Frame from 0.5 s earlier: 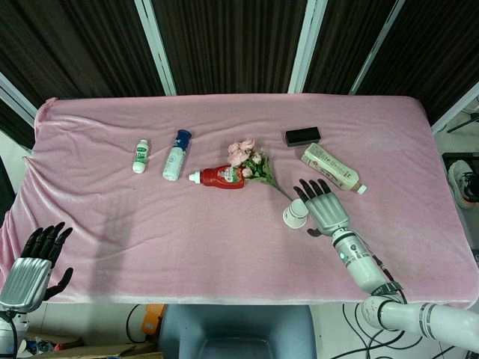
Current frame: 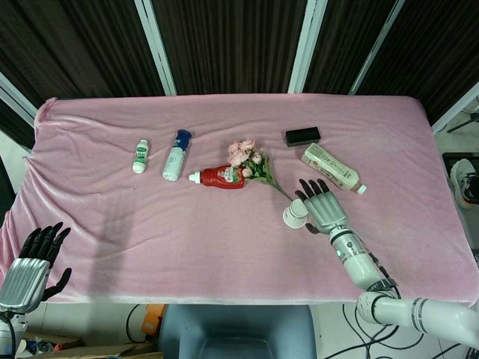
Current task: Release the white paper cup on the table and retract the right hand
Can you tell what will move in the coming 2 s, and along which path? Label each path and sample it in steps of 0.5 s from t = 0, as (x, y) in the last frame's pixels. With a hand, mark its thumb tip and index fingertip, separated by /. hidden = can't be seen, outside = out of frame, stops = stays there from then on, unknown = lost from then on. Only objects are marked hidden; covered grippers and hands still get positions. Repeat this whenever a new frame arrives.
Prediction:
white paper cup: (296, 214) (299, 215) (346, 212) stops
right robot hand: (307, 224)/(296, 192) (308, 221)/(302, 197) (355, 218)/(351, 194) (354, 220)/(348, 185) (385, 244)/(386, 200)

